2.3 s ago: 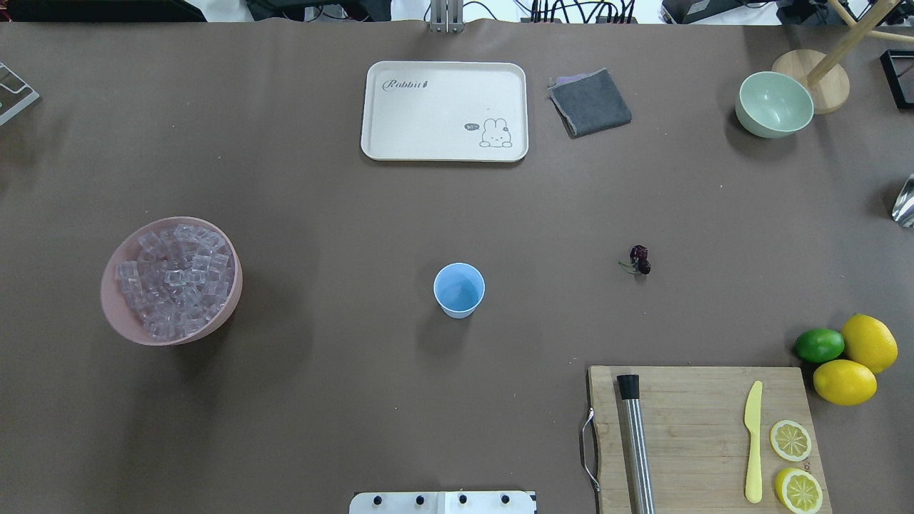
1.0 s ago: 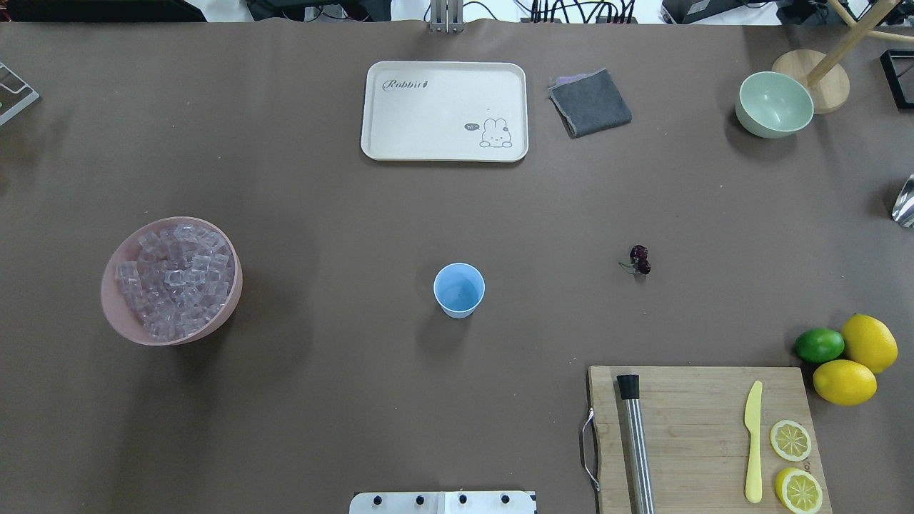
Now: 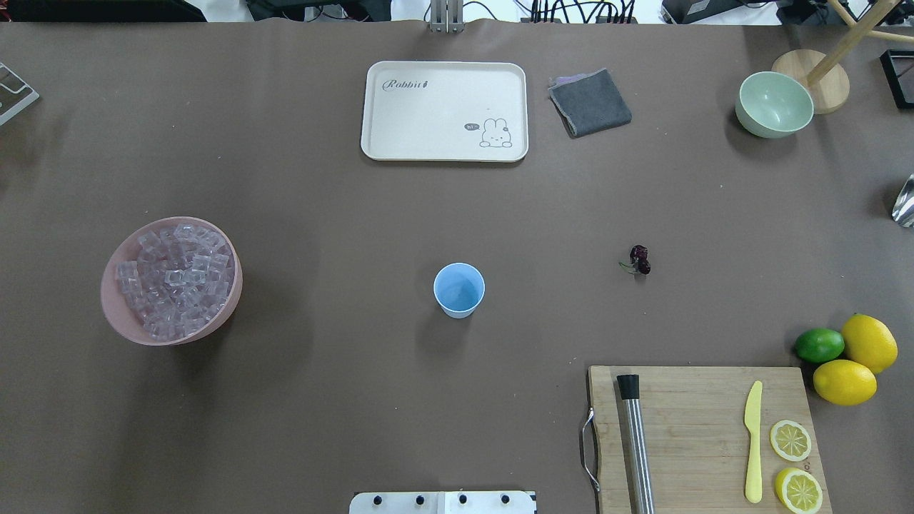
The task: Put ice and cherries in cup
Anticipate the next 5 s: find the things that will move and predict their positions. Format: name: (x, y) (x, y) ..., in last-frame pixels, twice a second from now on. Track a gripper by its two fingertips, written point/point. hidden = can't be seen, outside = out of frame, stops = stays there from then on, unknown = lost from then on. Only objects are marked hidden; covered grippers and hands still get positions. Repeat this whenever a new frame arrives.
robot's left gripper: outside outside outside outside outside outside outside (76, 172)/(122, 192) (189, 208)/(236, 231) (174, 235)/(221, 259) (175, 239)/(221, 263)

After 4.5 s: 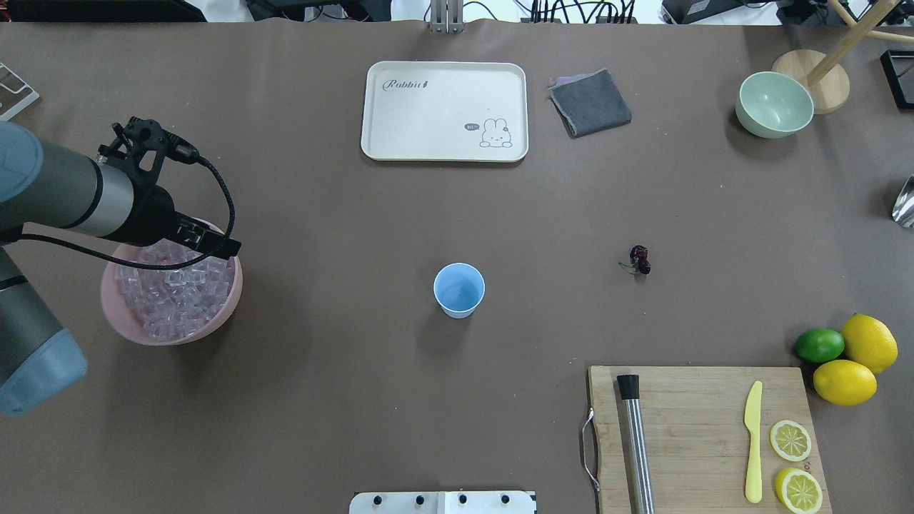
clear ice cube: (219, 264) (219, 264) (219, 264) (219, 264) (219, 264) (219, 264) (219, 264) (219, 264) (216, 265) (228, 250) (242, 232)
robot's left gripper: (173, 236)/(220, 259) (176, 239)/(221, 263) (176, 242)/(219, 266) (179, 243)/(219, 266) (181, 244)/(220, 267) (182, 245)/(222, 267) (186, 248)/(219, 267) (191, 249)/(221, 267) (200, 255)/(220, 266) (205, 261)/(219, 269) (193, 243)/(207, 250)

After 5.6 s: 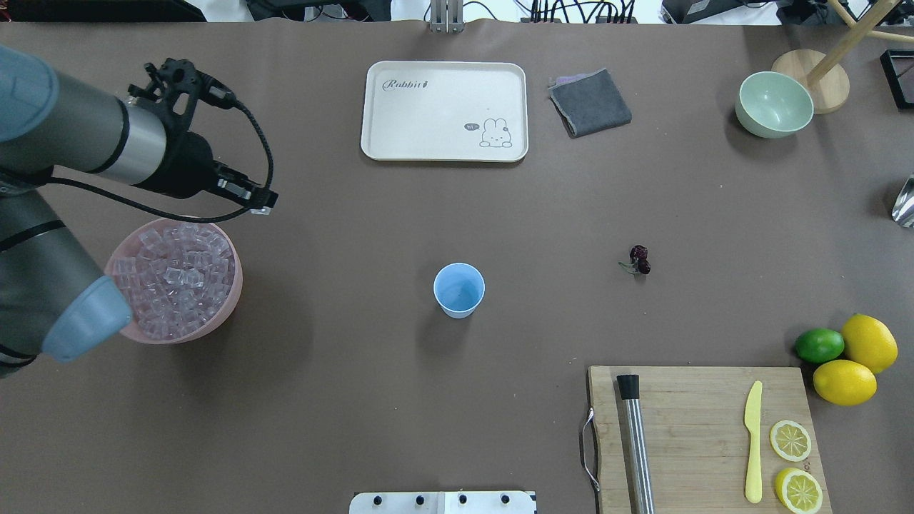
clear ice cube: (261, 207) (338, 236) (415, 265) (469, 281) (478, 287) (459, 294) stops
robot's left gripper: (265, 193)/(280, 201) (406, 232)/(424, 239) (444, 261)/(461, 267) (453, 259)/(470, 265) (462, 262)/(480, 268) (443, 259)/(495, 279) (356, 222)/(410, 245) (195, 216)/(251, 238) (120, 205)/(173, 238) (126, 198)/(163, 250) (115, 219)/(138, 273)

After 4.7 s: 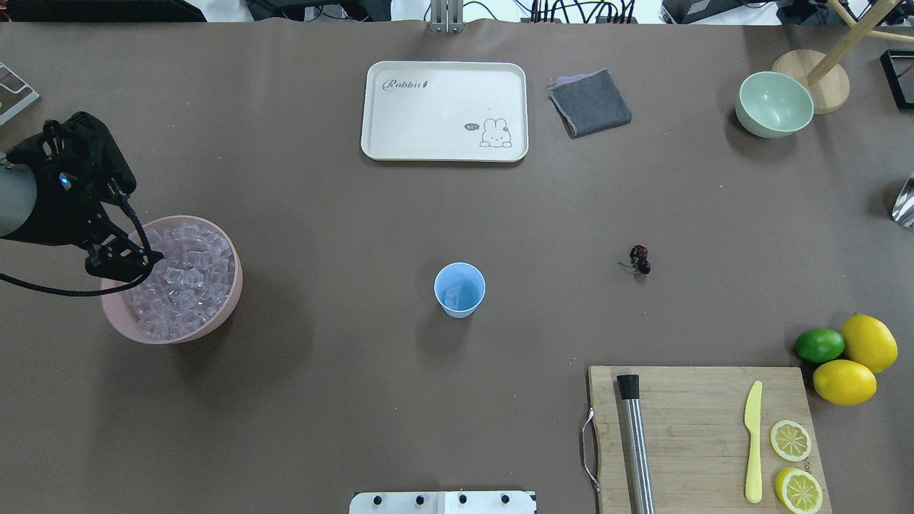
robot's left gripper: (127, 202)/(157, 257) (109, 230)/(129, 281) (107, 230)/(118, 274) (105, 216)/(113, 258) (122, 210)/(129, 250) (126, 215)/(133, 255) (129, 232)/(134, 272) (132, 247)/(136, 286) (132, 251)/(135, 288) (128, 254)/(131, 291) (124, 259)/(127, 296)

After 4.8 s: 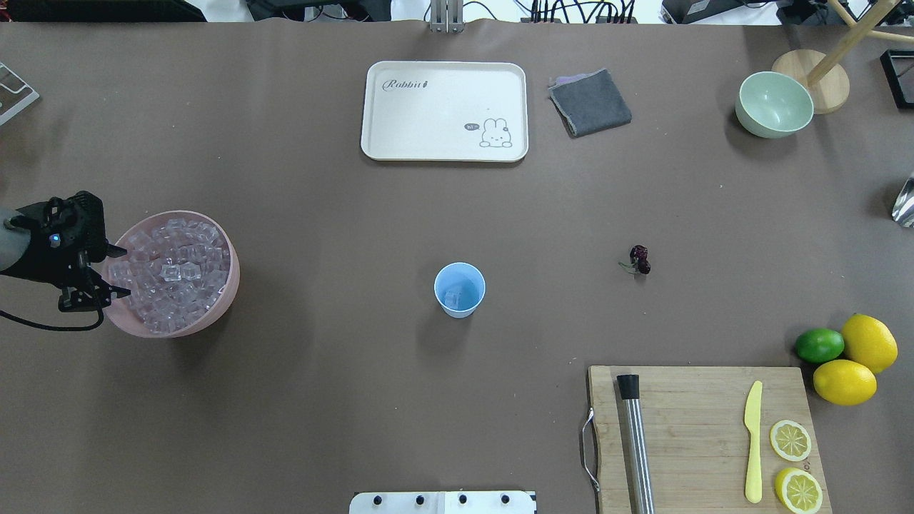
clear ice cube: (120, 270) (122, 273) (123, 277) (125, 280) (132, 280) (146, 271) (269, 249) (359, 251) (404, 276) (450, 300) (470, 300)
robot's left gripper: (125, 257)/(128, 294) (126, 262)/(128, 299) (129, 267)/(132, 304) (132, 274)/(133, 297) (133, 277)/(135, 294) (141, 269)/(144, 286) (270, 242)/(278, 256) (380, 250)/(392, 261) (428, 271)/(441, 281) (441, 285)/(455, 295) (463, 288)/(477, 298)

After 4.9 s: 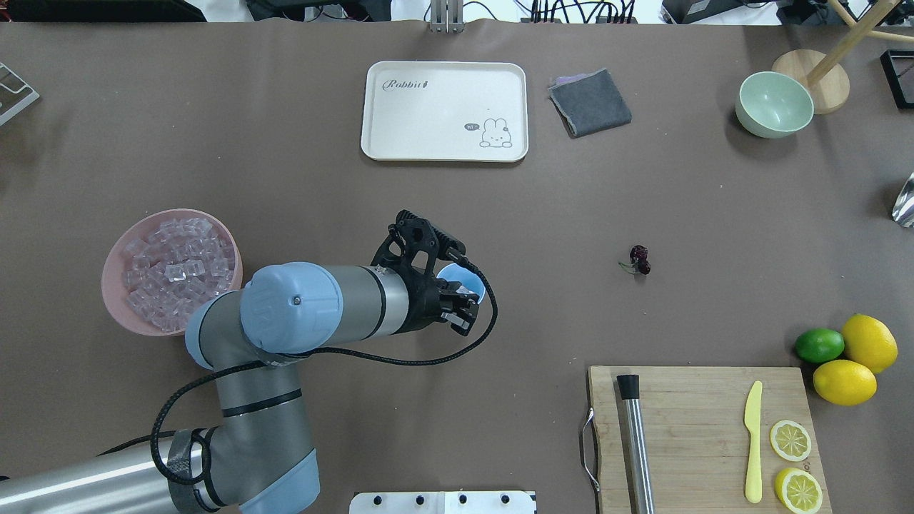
robot's left gripper: (461, 290)/(476, 300) (458, 273)/(473, 283) (456, 272)/(470, 282) (445, 267)/(477, 289) (424, 254)/(469, 284) (290, 223)/(334, 249) (124, 231)/(174, 245) (102, 244)/(158, 249) (121, 257)/(178, 264) (137, 264)/(185, 272) (145, 261)/(191, 272)

